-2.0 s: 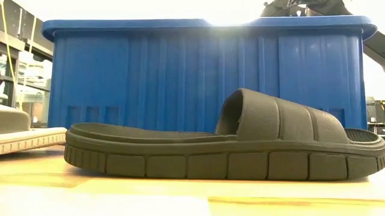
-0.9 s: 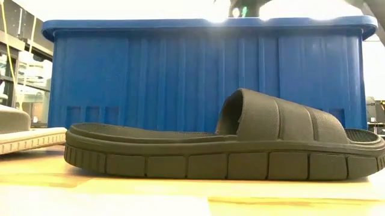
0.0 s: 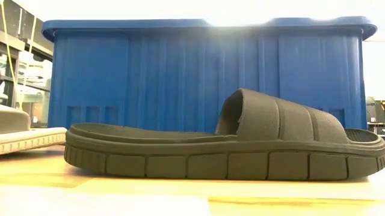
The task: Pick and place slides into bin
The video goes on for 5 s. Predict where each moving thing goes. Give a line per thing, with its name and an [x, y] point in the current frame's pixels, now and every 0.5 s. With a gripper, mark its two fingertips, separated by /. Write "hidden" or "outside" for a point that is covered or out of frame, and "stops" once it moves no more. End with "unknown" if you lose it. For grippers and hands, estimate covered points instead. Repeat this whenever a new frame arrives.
dark olive slide: [226, 142] [226, 142] [226, 142] [226, 142] [226, 142] [226, 142] [226, 142] [226, 142] [226, 142] [226, 142] [217, 141]
black robot gripper: outside outside outside outside outside outside outside outside [298, 29]/[328, 65] [293, 87]/[330, 124] [275, 101]/[291, 119]

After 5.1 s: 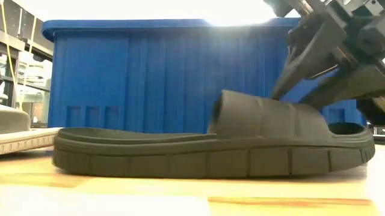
dark olive slide: [215, 140] [216, 118] hidden hidden hidden hidden hidden hidden hidden hidden hidden
black robot gripper: [270, 101]/[282, 114] [284, 53]/[290, 60] outside outside outside outside outside outside outside outside outside

